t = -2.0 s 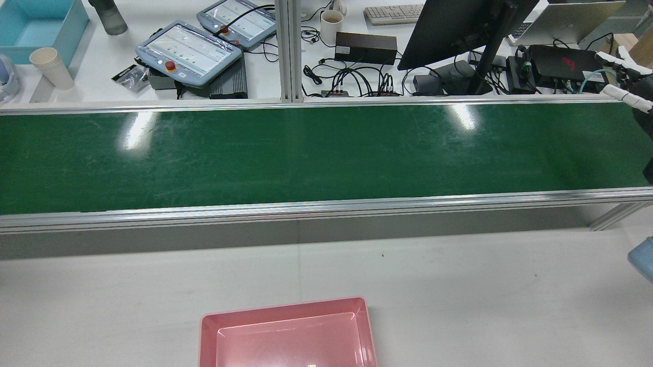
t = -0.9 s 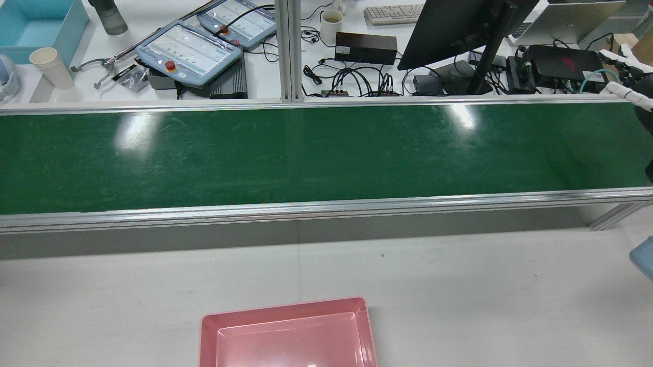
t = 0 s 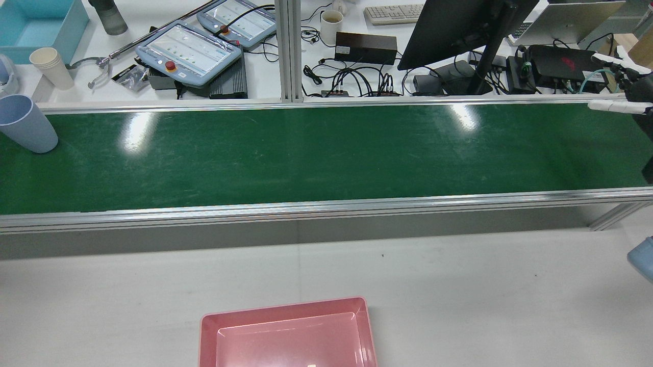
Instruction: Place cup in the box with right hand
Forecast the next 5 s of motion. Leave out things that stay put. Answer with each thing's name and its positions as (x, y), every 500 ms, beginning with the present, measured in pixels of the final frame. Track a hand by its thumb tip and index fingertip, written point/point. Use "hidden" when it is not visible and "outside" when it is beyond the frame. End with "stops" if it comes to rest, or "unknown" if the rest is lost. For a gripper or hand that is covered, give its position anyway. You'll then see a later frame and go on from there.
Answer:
blue plastic cup: (26, 123) (69, 122) (113, 121) (156, 120) (198, 118) (240, 117) (282, 116) (324, 115) (365, 114) (405, 113) (442, 112)
white and black robot hand: (590, 105)/(597, 55) (588, 106)/(593, 57) (586, 107)/(590, 58) (585, 106)/(588, 59) (587, 107)/(588, 60) (586, 108)/(587, 62) (583, 109)/(585, 63) (579, 108)/(580, 62) (575, 107)/(576, 61) (572, 105)/(571, 59) (568, 103)/(567, 57)

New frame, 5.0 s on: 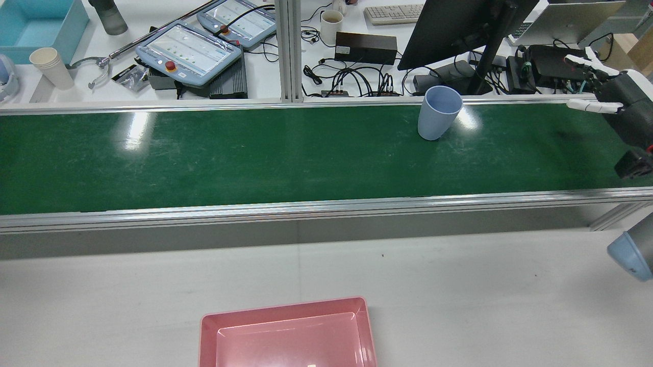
blue plastic cup: (439, 112) (478, 111) (514, 111) (545, 110) (572, 110) (565, 95) (546, 86) (418, 156) (339, 277) (332, 315) (328, 342)
white and black robot hand: (568, 103)/(567, 57) (562, 109)/(558, 63) (560, 121)/(554, 75) (559, 122)/(553, 81) (557, 117)/(551, 86) (549, 101)/(537, 71) (530, 94)/(510, 65) (402, 189)/(369, 144) (327, 316)/(284, 245) (331, 346)/(276, 252) (331, 366)/(270, 257)

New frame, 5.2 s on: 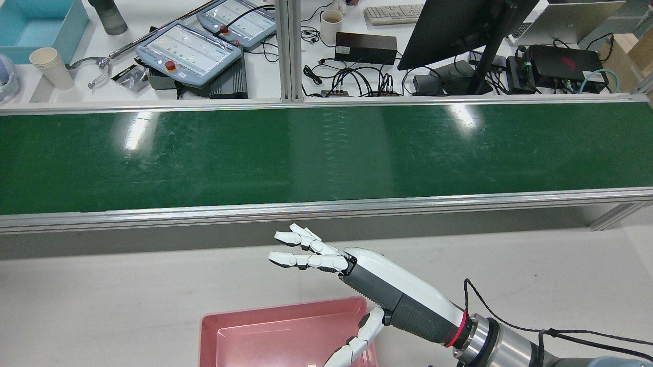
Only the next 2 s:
white and black robot hand: (328, 366)/(269, 257) (419, 180)/(379, 127) (493, 116)/(473, 76) (552, 89)/(557, 50) (585, 74)/(603, 36)

